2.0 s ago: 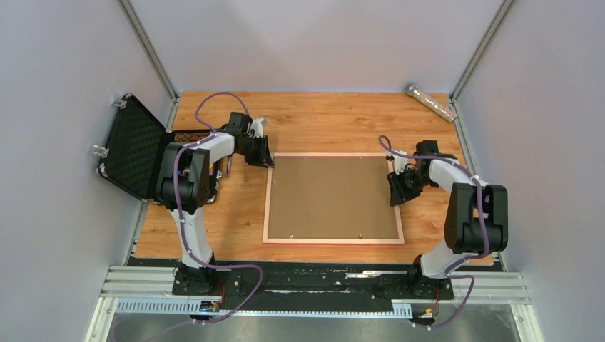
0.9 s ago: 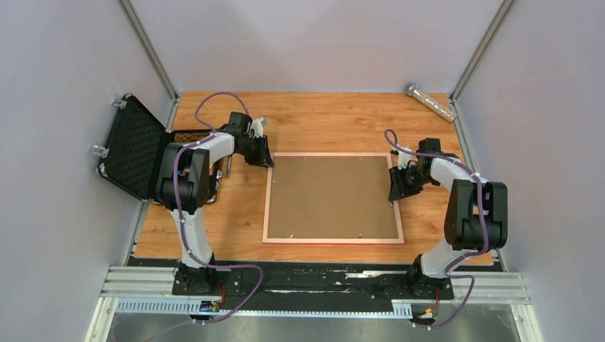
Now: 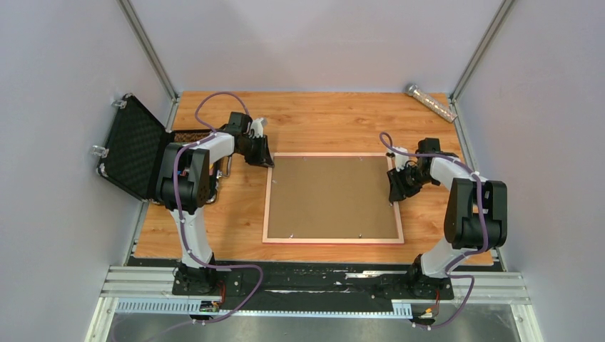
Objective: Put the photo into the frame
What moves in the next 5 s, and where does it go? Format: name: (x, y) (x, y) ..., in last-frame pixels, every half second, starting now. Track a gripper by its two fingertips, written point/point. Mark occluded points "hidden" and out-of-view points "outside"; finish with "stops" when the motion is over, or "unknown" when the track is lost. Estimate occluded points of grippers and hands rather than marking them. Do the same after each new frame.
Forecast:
pink picture frame with photo: (332, 196) (332, 196) (332, 196) (332, 196) (332, 196) (332, 194) (330, 177) (329, 171) stops
robot's left gripper: (270, 166)/(274, 166) (270, 166)/(274, 166) (270, 166)/(274, 166) (269, 166)/(272, 165) (269, 165)/(272, 165) (268, 165)/(272, 164) (267, 150)/(271, 150) (260, 143)/(273, 140) (240, 124)/(262, 125) (227, 137)/(251, 142) (234, 139)/(256, 148)
robot's right gripper: (389, 200)/(395, 197) (390, 201)/(395, 197) (390, 201)/(396, 196) (391, 193)/(401, 188) (390, 183)/(400, 181) (391, 181)/(392, 181) (388, 164)/(389, 164) (383, 157)/(395, 157) (381, 157)/(404, 147) (374, 168)/(397, 154) (360, 203)/(373, 184)

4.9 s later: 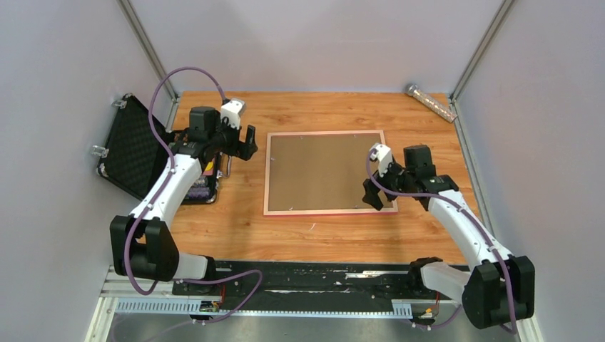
pink picture frame with photo: (329, 171) (329, 171) (329, 171) (329, 171) (327, 166) (326, 160) (325, 157) stops
robot's left gripper: (234, 139)/(256, 148) (235, 140)/(256, 150) (235, 141)/(257, 151) (236, 143)/(257, 153) (238, 148)/(258, 160) (259, 157)/(270, 183) (278, 164)/(280, 193) (288, 158)/(286, 184) (290, 159)/(289, 165) (291, 152)/(291, 159) (288, 153)/(288, 160)
robot's right gripper: (362, 200)/(377, 181) (346, 216)/(351, 199) (346, 217)/(349, 203) (346, 215)/(348, 209) (345, 214)/(346, 211) (335, 196)/(336, 193) (334, 185)/(335, 183) (334, 176)/(335, 174) (336, 172)/(337, 170) (338, 165)/(345, 155) (354, 158)/(368, 135)

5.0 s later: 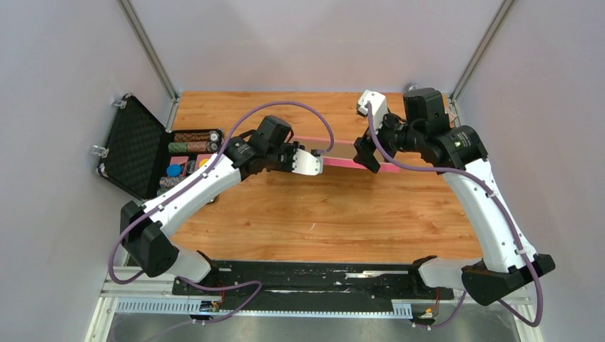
robot's left gripper: (288, 153)/(287, 160) (287, 154)/(286, 161) (287, 153)/(286, 160) (288, 155)/(286, 162) (287, 154)/(286, 161) (287, 154)/(286, 161) (289, 154)/(287, 161) (289, 154)/(288, 161) (290, 153)/(289, 160) (292, 150)/(290, 157) (293, 131)/(290, 161)
robot's right gripper: (355, 159)/(369, 136) (349, 173)/(360, 145) (343, 170)/(353, 142) (344, 169)/(353, 147) (342, 169)/(350, 149) (343, 169)/(352, 148) (350, 172)/(360, 150) (348, 174)/(356, 155) (349, 169)/(353, 159) stops

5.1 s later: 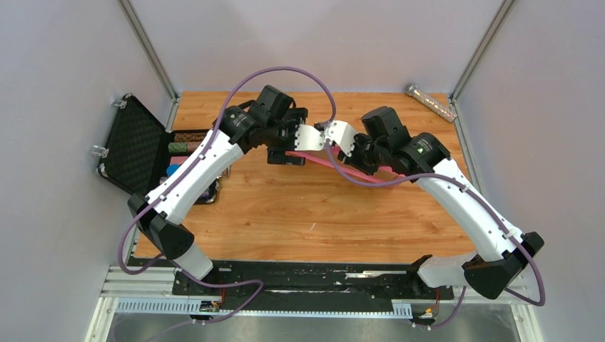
pink picture frame with photo: (329, 157) (330, 151) (337, 140) (357, 130) (359, 132) (350, 145) (346, 159) (344, 162) (343, 165) (341, 166) (334, 166)
robot's left gripper: (290, 126)/(289, 156) (253, 95)/(270, 124) (239, 109)/(261, 133) (241, 115)/(263, 138) (247, 120)/(268, 142) (255, 128)/(275, 147) (257, 140)/(278, 153) (267, 158)/(287, 165) (275, 168)/(294, 169) (283, 166)/(300, 164) (285, 166)/(301, 163)
robot's right gripper: (352, 164)/(354, 158) (341, 152)/(344, 146) (353, 132)/(358, 129) (368, 124)/(372, 123) (381, 124)/(385, 124) (378, 147)/(380, 149) (374, 173)/(377, 176) (374, 169)/(379, 173) (372, 174)/(380, 179) (368, 177)/(380, 183) (363, 177)/(377, 183)

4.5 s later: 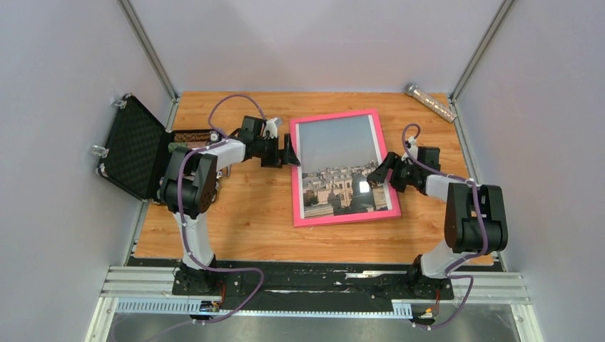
pink picture frame with photo: (341, 166) (333, 166) (325, 165) stops
robot's left gripper: (283, 166)/(300, 164) (285, 166)/(301, 163) (276, 169)/(295, 166) (270, 170)/(290, 168) (270, 170)/(290, 169) (259, 162)/(280, 163) (216, 127)/(243, 127) (186, 130)/(215, 127) (195, 132)/(224, 132) (192, 138)/(222, 137) (189, 140)/(219, 139)
robot's right gripper: (367, 176)/(380, 183) (363, 177)/(376, 183) (349, 178)/(363, 183) (349, 180)/(367, 183) (353, 180)/(373, 184) (379, 161)/(400, 167) (404, 147)/(426, 157) (420, 139)/(445, 150) (425, 138)/(452, 149) (431, 142)/(462, 150) (431, 143)/(462, 150)

